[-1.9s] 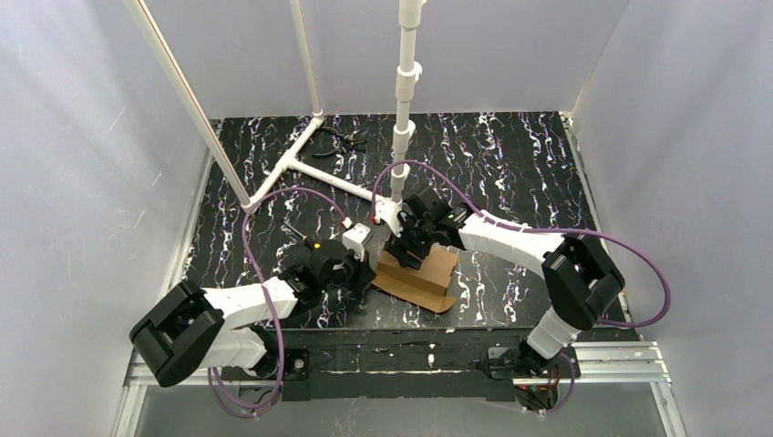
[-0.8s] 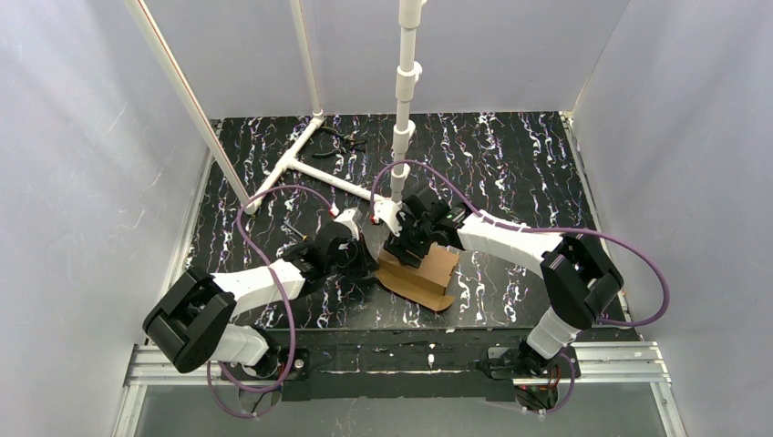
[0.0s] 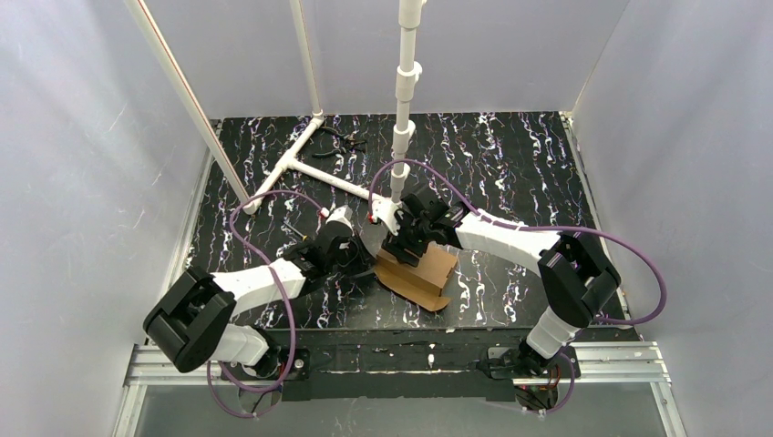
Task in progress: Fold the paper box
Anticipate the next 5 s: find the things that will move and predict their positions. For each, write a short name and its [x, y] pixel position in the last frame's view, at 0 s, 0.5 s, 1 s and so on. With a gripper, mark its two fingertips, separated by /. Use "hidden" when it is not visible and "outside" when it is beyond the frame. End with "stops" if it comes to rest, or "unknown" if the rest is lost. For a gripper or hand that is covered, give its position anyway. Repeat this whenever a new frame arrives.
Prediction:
robot's left gripper: [376, 261]/[377, 261] [377, 259]/[378, 259] [377, 248]/[383, 249] [357, 265]/[370, 268] [363, 271]/[371, 273] [369, 268]/[374, 269] stops

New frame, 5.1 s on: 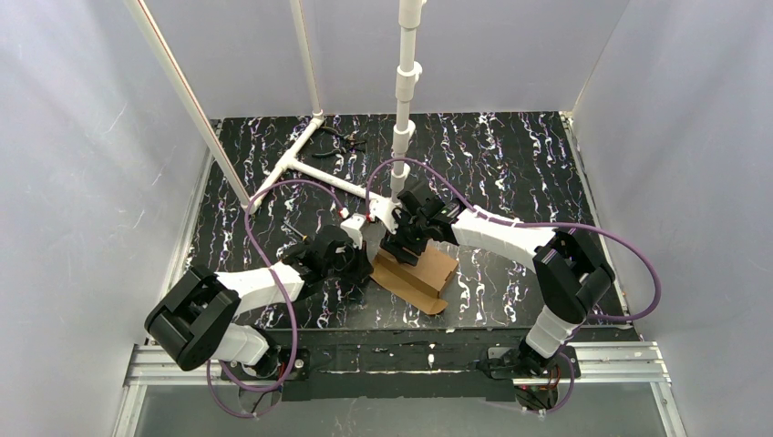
brown cardboard box: [417, 275] [417, 275] [417, 275] [417, 275] [417, 275] [417, 275] [417, 275] [419, 270] [422, 261] stops
robot's left gripper: [372, 270]/[374, 270] [372, 271]/[373, 271] [372, 271]/[373, 271] [372, 270]/[373, 271] [371, 268]/[373, 268] [375, 264]/[376, 265] [375, 259]/[376, 259] [378, 258]/[379, 258] [382, 252]/[383, 253] stops
robot's right gripper: [398, 260]/[405, 240] [398, 261]/[405, 240] [398, 261]/[404, 240] [397, 261]/[404, 240] [397, 261]/[404, 240] [398, 259]/[405, 239] [398, 259]/[405, 238] [401, 262]/[409, 237] [415, 255]/[426, 230] [425, 230]/[440, 214] [415, 239]/[427, 231]

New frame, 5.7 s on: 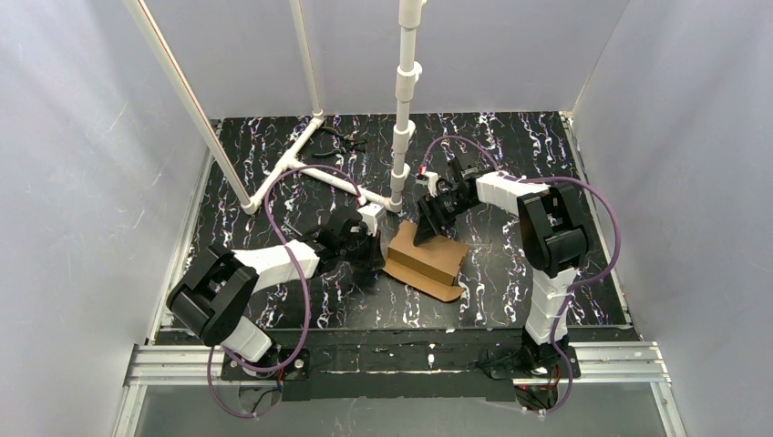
robot's left gripper: [384, 263]/[385, 264] [381, 269]/[382, 270] [382, 269]/[383, 270] [383, 267]/[384, 268] [382, 266]/[383, 266] [384, 264]/[385, 264] [380, 254]/[382, 254] [382, 251]/[384, 251] [378, 242]/[384, 242] [349, 255]/[374, 255] [364, 235]/[387, 236]
robot's right gripper: [414, 242]/[425, 235] [414, 243]/[423, 237] [414, 243]/[423, 237] [414, 243]/[423, 238] [413, 243]/[423, 238] [413, 244]/[422, 238] [409, 246]/[418, 239] [409, 246]/[418, 239] [407, 247]/[418, 239] [413, 246]/[426, 234] [449, 234]/[463, 213]

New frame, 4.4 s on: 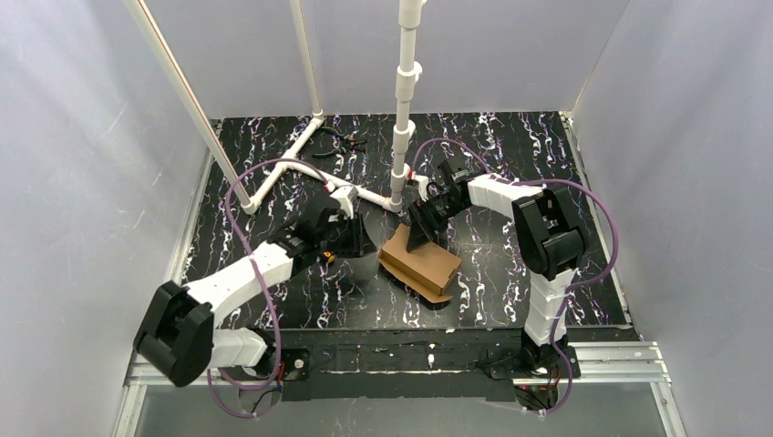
robot's left gripper: [369, 248]/[376, 248] [348, 245]/[377, 246] [365, 241]/[385, 243] [365, 282]/[370, 280] [384, 268]/[388, 265] [374, 253]/[378, 250] [382, 273]/[395, 285] [410, 308]/[416, 339] [429, 300]/[433, 315] [431, 305]/[433, 312] [433, 302]/[434, 304]
robot's right gripper: [408, 248]/[419, 238] [426, 237]/[439, 222] [469, 245]/[484, 228] [464, 245]/[470, 235] [449, 258]/[453, 249] [447, 261]/[453, 248] [452, 258]/[456, 229] [452, 275]/[448, 243] stops

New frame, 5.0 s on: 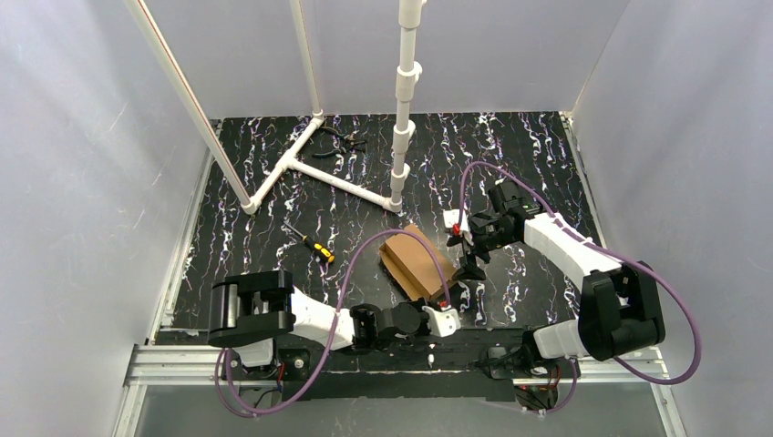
brown cardboard box: [418, 263] [417, 263] [413, 264] [409, 264] [405, 262] [403, 262] [401, 261] stops
robot's left gripper: [433, 303]/[434, 306] [431, 302]/[431, 304] [422, 302]/[423, 304] [419, 302]/[420, 304] [411, 301]/[412, 302] [409, 299]/[410, 300] [405, 299]/[406, 300] stops
robot's right gripper: [451, 277]/[447, 246] [451, 278]/[447, 248] [447, 295]/[435, 264] [441, 294]/[428, 269] [439, 288]/[428, 266] [438, 286]/[428, 265] stops

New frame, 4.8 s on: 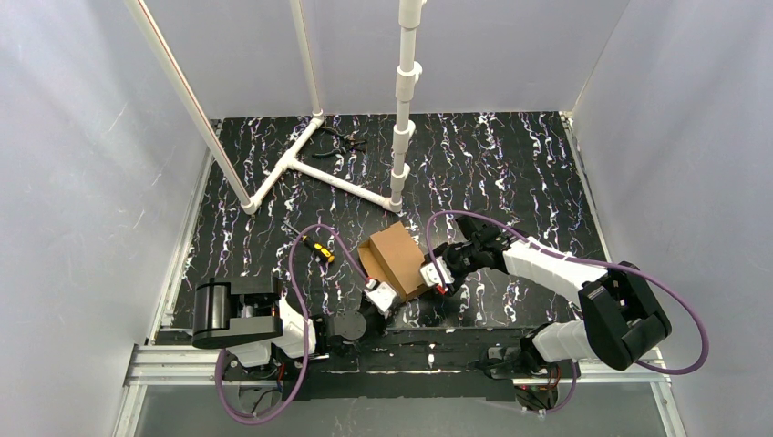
robot's left gripper: [401, 298]/[402, 299] [401, 298]/[403, 299] [400, 298]/[401, 299] [400, 297]/[402, 298] [407, 293]/[408, 294] [401, 287]/[407, 290] [355, 258]/[363, 259] [360, 302]/[362, 301] [387, 304]/[388, 303] [402, 297]/[403, 296] [386, 305]/[387, 304]

